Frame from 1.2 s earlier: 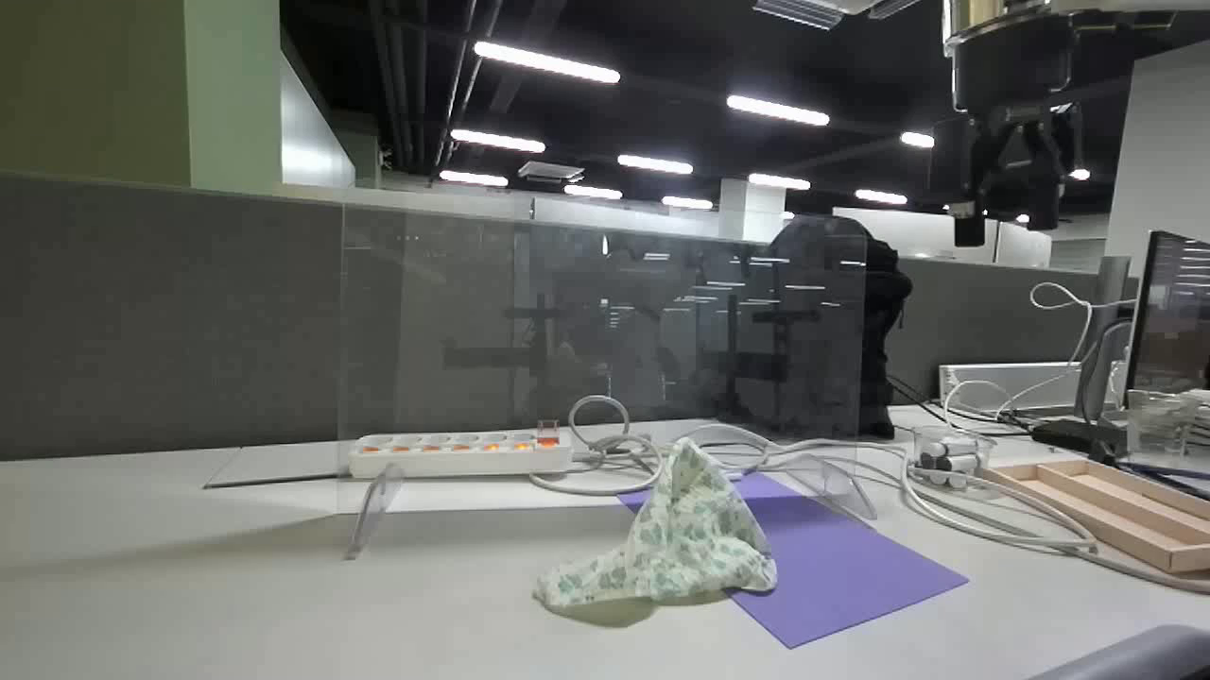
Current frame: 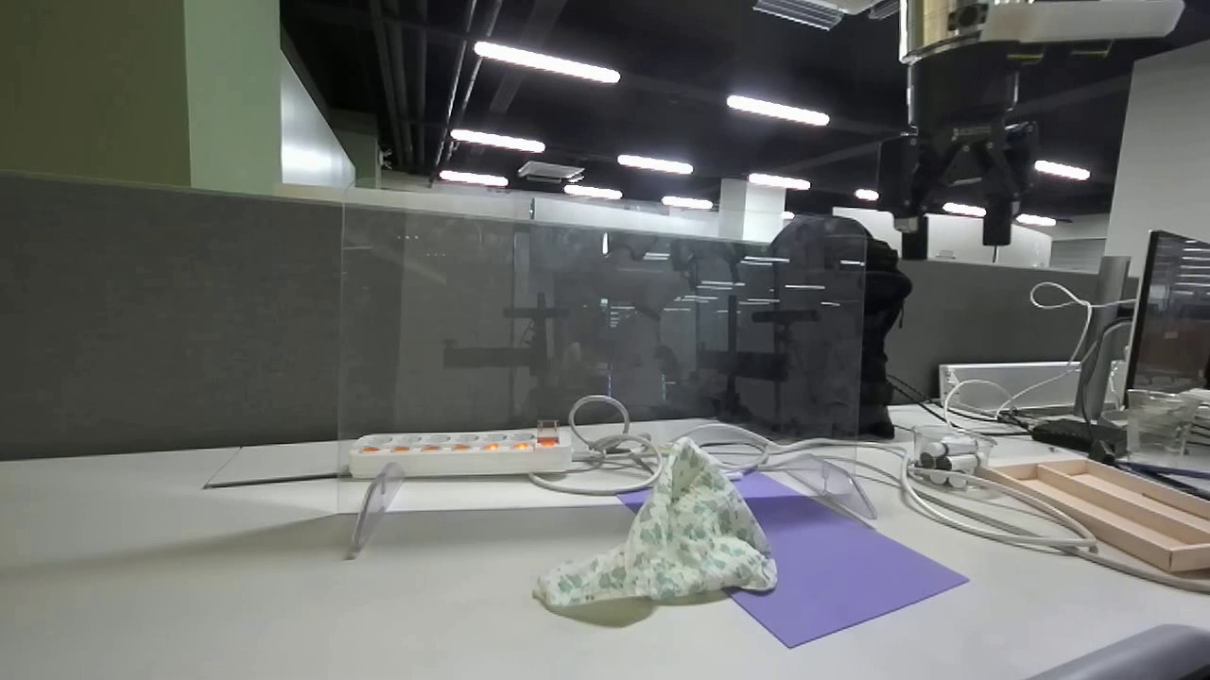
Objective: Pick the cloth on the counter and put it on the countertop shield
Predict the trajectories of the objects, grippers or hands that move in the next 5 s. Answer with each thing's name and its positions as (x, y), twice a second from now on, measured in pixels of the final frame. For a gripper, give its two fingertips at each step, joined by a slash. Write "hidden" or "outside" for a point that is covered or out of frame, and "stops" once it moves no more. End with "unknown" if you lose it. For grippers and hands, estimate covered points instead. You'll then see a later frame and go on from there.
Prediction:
green floral cloth: (675, 540) (675, 540) (675, 540) (675, 540) (675, 540) (675, 540) (675, 540) (674, 541) (664, 540) (625, 483) (570, 391)
gripper: (991, 245)/(919, 259) (868, 293)/(795, 304) (792, 353)/(718, 362) (781, 356)/(709, 364) (731, 389)/(660, 395) (699, 442)/(626, 450) (685, 471)/(611, 479) (659, 496)/(612, 500) (625, 495)/(619, 495) (590, 436)/(589, 436) (566, 305)/(564, 305)

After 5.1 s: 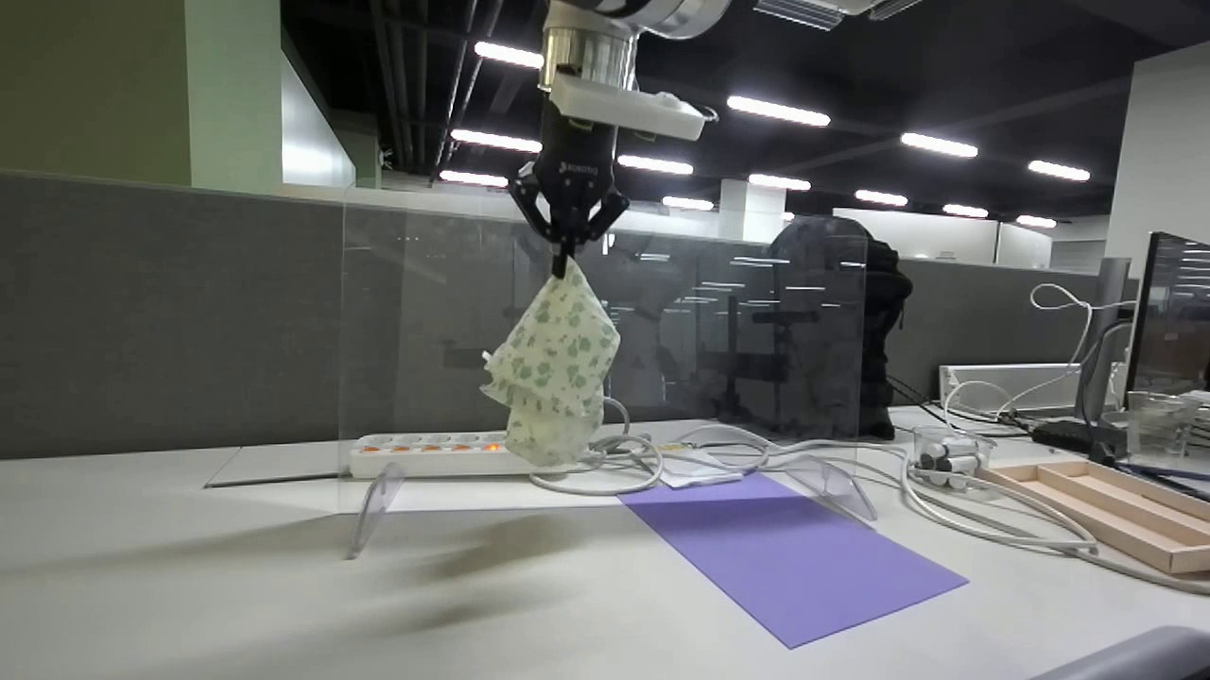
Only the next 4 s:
green floral cloth: (556, 366) (554, 343) (548, 300) (550, 214) (573, 215) (598, 223) (622, 230) (624, 249) (626, 264)
gripper: (560, 274)/(558, 274) (552, 245)/(551, 245) (544, 201)/(543, 201) (548, 118)/(547, 118) (589, 115)/(588, 115) (633, 133)/(632, 133) (640, 178)/(639, 178) (658, 184)/(648, 183) (671, 175)/(632, 169)

